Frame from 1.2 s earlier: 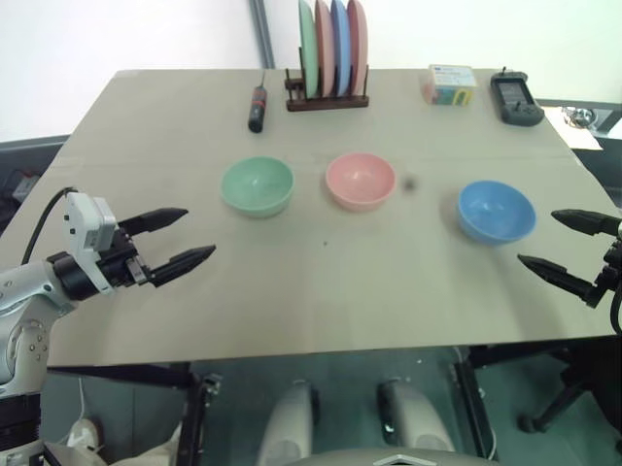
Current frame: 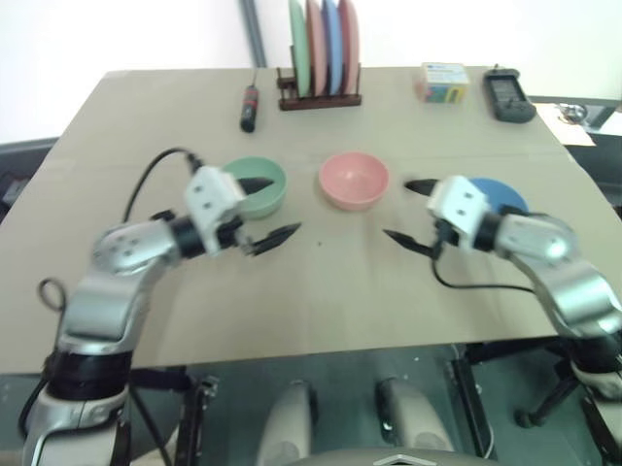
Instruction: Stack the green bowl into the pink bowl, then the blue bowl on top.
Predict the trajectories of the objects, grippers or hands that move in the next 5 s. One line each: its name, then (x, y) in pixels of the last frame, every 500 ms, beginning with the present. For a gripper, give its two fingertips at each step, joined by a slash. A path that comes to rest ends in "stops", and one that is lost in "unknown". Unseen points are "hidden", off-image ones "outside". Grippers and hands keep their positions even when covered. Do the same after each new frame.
pink bowl: (354, 180) (359, 176) (355, 192) (344, 227) (344, 229) (346, 229) (348, 229) (349, 229) (346, 230) stops
green bowl: (253, 186) (253, 186) (253, 186) (254, 186) (257, 185) (276, 173) (296, 161) (335, 201) (347, 225) (344, 225) (341, 225)
blue bowl: (492, 209) (492, 209) (492, 209) (493, 210) (496, 211) (497, 212) (498, 212) (499, 213) (496, 211) (497, 209) (449, 190)
left gripper: (274, 181)/(301, 223) (227, 196)/(250, 238) (220, 206)/(245, 248) (227, 201)/(254, 240) (219, 171)/(257, 206) (256, 179)/(283, 202) (293, 187)/(308, 199) (337, 201)/(336, 233) (317, 192)/(320, 242) (283, 196)/(294, 248) (263, 214)/(276, 265)
right gripper: (403, 184)/(383, 229) (356, 175)/(346, 206) (354, 216)/(348, 227) (347, 242)/(346, 267) (365, 194)/(356, 249) (399, 198)/(382, 251) (433, 203)/(408, 254) (471, 221)/(441, 273) (476, 210)/(446, 251) (472, 210)/(453, 230) (433, 207)/(417, 219)

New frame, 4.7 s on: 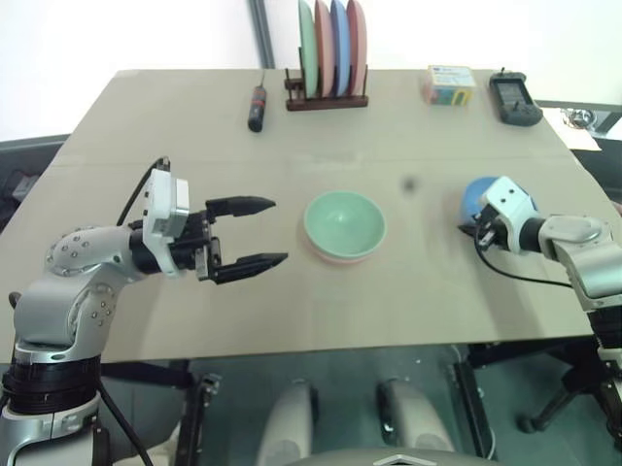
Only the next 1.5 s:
blue bowl: (499, 208) (416, 178) (349, 220) (357, 221)
left gripper: (276, 203)/(289, 255) (255, 221)/(267, 272) (178, 243)/(182, 299) (220, 234)/(244, 269)
right gripper: (471, 217)/(457, 226) (408, 201)/(390, 214) (343, 218)/(339, 241) (444, 201)/(425, 239)

